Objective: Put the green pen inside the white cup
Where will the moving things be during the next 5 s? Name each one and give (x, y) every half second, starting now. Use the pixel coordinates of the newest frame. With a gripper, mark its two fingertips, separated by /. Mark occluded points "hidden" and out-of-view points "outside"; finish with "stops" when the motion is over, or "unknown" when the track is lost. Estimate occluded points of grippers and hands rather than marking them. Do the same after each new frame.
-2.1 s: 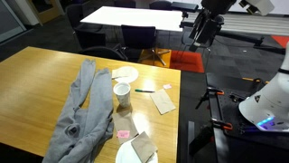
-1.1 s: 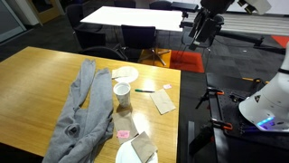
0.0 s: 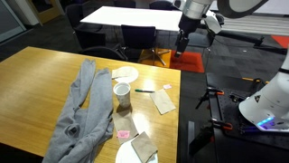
gripper: (176, 46)/(176, 56) (169, 53)/(168, 64) (163, 61)/(163, 72) (157, 69)/(157, 80) (154, 74)/(153, 85) (152, 76)/(152, 87) (152, 77)/(152, 88) (150, 79)/(150, 89) (149, 81)/(148, 92) (144, 82)/(143, 92) (140, 85)/(139, 92)

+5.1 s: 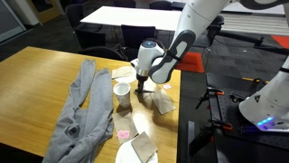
green pen: (144, 91) (144, 91) (144, 86) (141, 78) (138, 68) (134, 59) (131, 59) (129, 60) (126, 61) (116, 63) (112, 66)
gripper: (140, 86)/(139, 92) (138, 89)/(138, 90) (137, 86)/(137, 88) (135, 76)/(135, 78) (129, 66)/(128, 68) (125, 56)/(124, 58) (126, 52)/(126, 53) (126, 52)/(126, 54) (117, 59)/(117, 60) (106, 60)/(107, 62) (103, 64)/(104, 66)

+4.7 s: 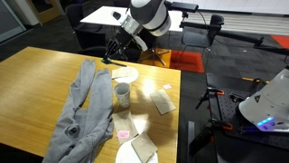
green pen: (114, 63) (112, 67) (111, 69) (111, 71) (110, 73) (110, 74) (111, 74) (114, 73) (117, 73) (120, 75) (122, 81)
gripper: (105, 61)/(106, 63) (103, 66)/(104, 67) (102, 68)/(104, 70) (104, 68)/(107, 69) (102, 73)/(105, 75) (103, 72)/(106, 73) (104, 72)/(107, 73) (108, 68)/(110, 69) (113, 66)/(116, 67) (116, 73)/(118, 74) (118, 78)/(120, 79)

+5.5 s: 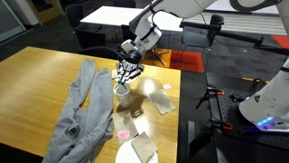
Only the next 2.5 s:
green pen: (123, 86) (124, 90) (124, 94) (125, 96) stops
gripper: (120, 83)/(122, 84) (121, 87)/(123, 88) (118, 87)/(125, 89) (112, 83)/(128, 89) (107, 73)/(124, 80) (104, 55)/(124, 63)

